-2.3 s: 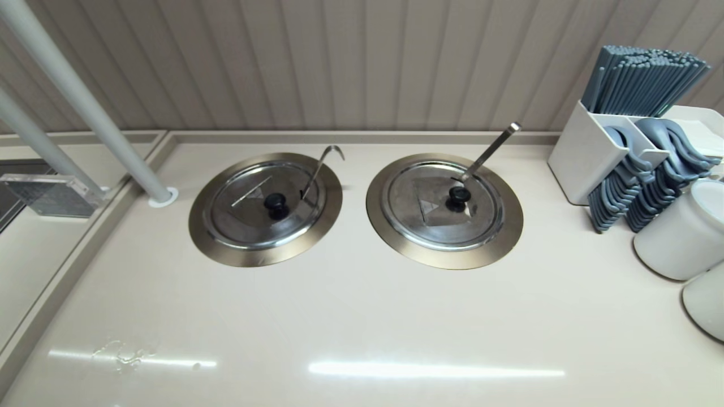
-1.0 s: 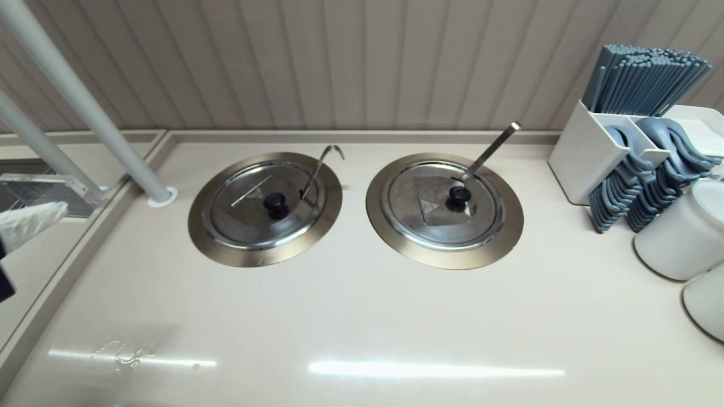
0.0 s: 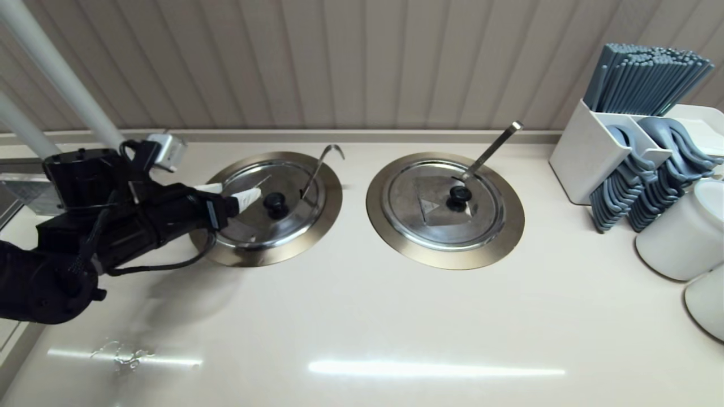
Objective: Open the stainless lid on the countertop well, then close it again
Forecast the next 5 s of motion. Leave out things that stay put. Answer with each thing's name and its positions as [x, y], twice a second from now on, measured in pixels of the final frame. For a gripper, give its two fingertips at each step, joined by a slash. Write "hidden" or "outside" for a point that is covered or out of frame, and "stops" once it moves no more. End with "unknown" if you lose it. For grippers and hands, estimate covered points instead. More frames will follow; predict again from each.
robot's left gripper: [222, 184]/[258, 189] [242, 191]/[278, 201] [252, 173]/[288, 184] [255, 179]/[291, 190] [255, 184]/[292, 198] [256, 188]/[293, 202] [255, 188]/[292, 202] stops

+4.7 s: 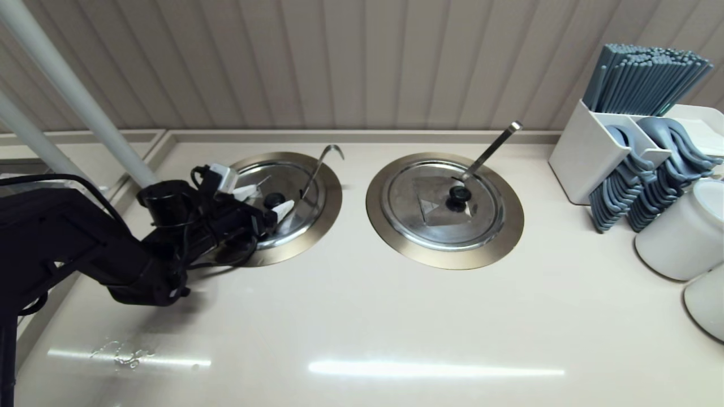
hinged stainless lid with black knob: [268, 200] [267, 199] [267, 199] [265, 197] [263, 194] [261, 190] [256, 186] [250, 182] [260, 193] [268, 200] [268, 200]
robot's left gripper: [254, 187]/[291, 201] [248, 184]/[285, 197] [247, 183]/[284, 196] [243, 179]/[282, 192] [241, 174]/[280, 187] [233, 168]/[272, 180] [224, 160]/[264, 170] [209, 152]/[250, 159] [197, 152]/[239, 158] [209, 154]/[246, 159] [235, 166]/[255, 181]

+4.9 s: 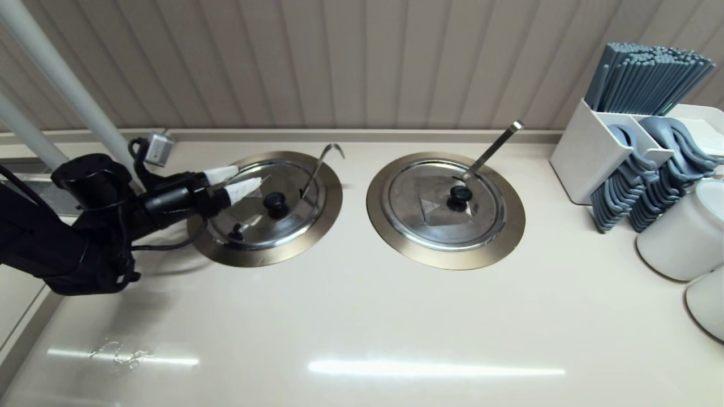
hinged stainless lid with black knob: [268, 200] [268, 200] [268, 200] [268, 200] [268, 200] [267, 199] [267, 198] [265, 196] [262, 192] [259, 189] [256, 186]
robot's left gripper: [236, 163]/[258, 175] [234, 172]/[257, 189] [248, 175]/[280, 194] [250, 179]/[283, 201] [250, 180]/[283, 200] [249, 180]/[283, 200] [245, 176]/[280, 196] [240, 173]/[275, 191] [235, 168]/[272, 186] [230, 163]/[267, 180] [227, 159]/[264, 175]

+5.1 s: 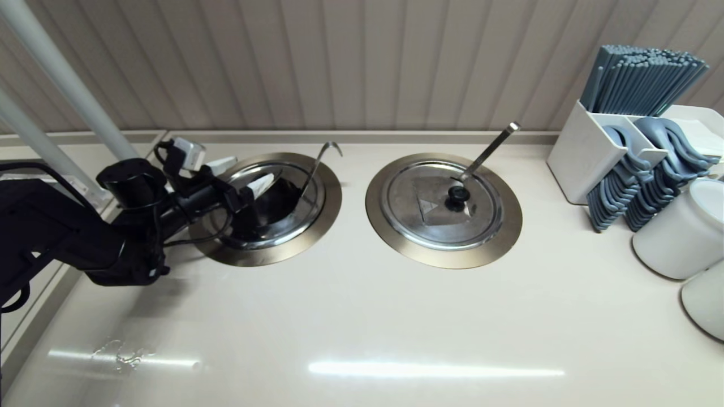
hinged stainless lid with black knob: [256, 185] [254, 185] [253, 184] [251, 182] [249, 180] [244, 178] [238, 177] [231, 176] stops
robot's left gripper: [226, 158]/[264, 174] [226, 156]/[262, 171] [222, 157]/[259, 172] [219, 156]/[256, 171] [213, 155]/[250, 169] [207, 154]/[245, 168] [200, 156]/[238, 169] [187, 152]/[226, 165] [174, 145]/[214, 158] [172, 134]/[214, 152] [172, 133]/[213, 152]

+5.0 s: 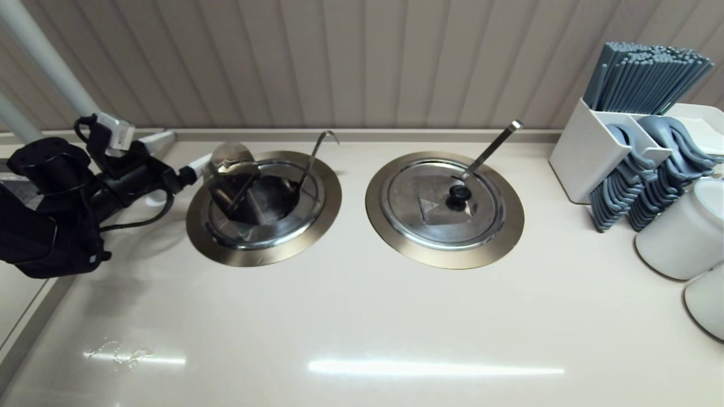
hinged stainless lid with black knob: [231, 176] [226, 175] [222, 176] [220, 179] [220, 184] stops
robot's left gripper: [172, 133]/[213, 152] [166, 134]/[207, 153] [144, 130]/[189, 155] [135, 136]/[180, 170] [111, 145]/[158, 183] [99, 126]/[148, 151] [129, 114]/[173, 129] [229, 131]/[260, 121] [273, 152]/[317, 150] [290, 163]/[334, 168] [300, 159]/[333, 162]

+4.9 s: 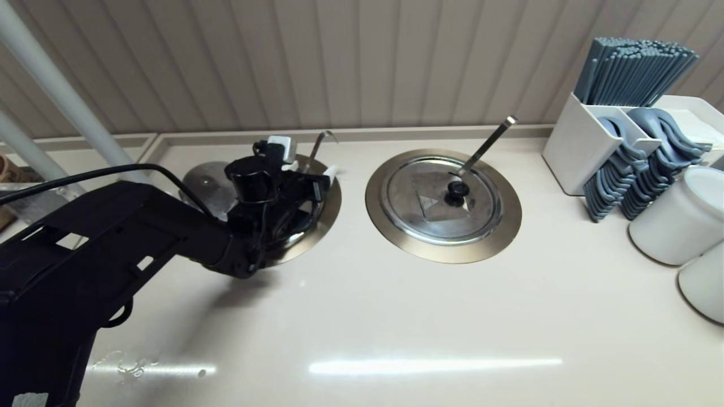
steel ladle with hooked handle: [310, 164] [309, 162] [307, 160] [303, 159] [297, 157] [289, 152] [273, 146] [262, 141] [261, 135] [262, 134] [261, 143]
robot's left gripper: [297, 158]/[335, 162] [312, 157]/[317, 158] [312, 154]/[316, 154] [311, 164]/[315, 164] [303, 166]/[306, 167] [297, 158]/[299, 159] [287, 152]/[289, 152] [277, 142]/[280, 142] [274, 132]/[276, 132] [280, 135]/[283, 135] [284, 149]/[287, 149]

